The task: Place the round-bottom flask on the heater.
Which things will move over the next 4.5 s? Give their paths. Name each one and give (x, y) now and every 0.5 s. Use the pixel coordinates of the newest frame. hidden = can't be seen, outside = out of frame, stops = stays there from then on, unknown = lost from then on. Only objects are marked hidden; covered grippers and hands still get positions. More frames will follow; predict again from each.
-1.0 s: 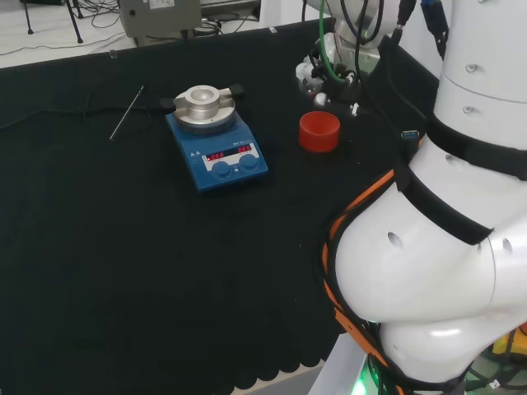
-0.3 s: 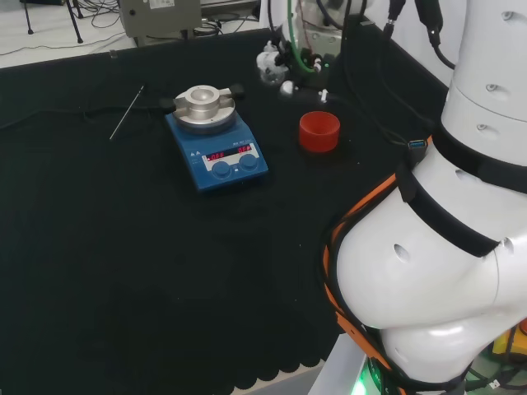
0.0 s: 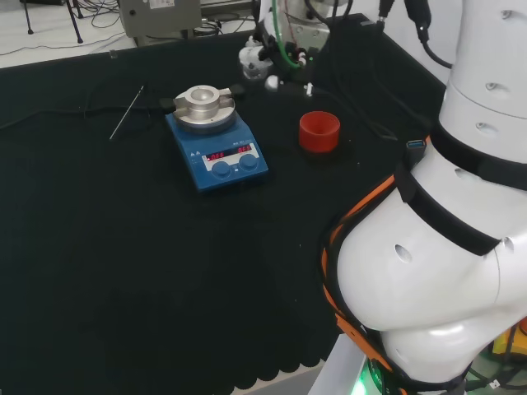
round-bottom glass flask: (254, 65) (227, 63) (210, 69) (201, 75) (200, 80) (203, 84) (202, 86) stops
robot's hand: (249, 57) (220, 54) (203, 61) (193, 68) (192, 73) (196, 76) (194, 78) (195, 81) (195, 81) (191, 74)

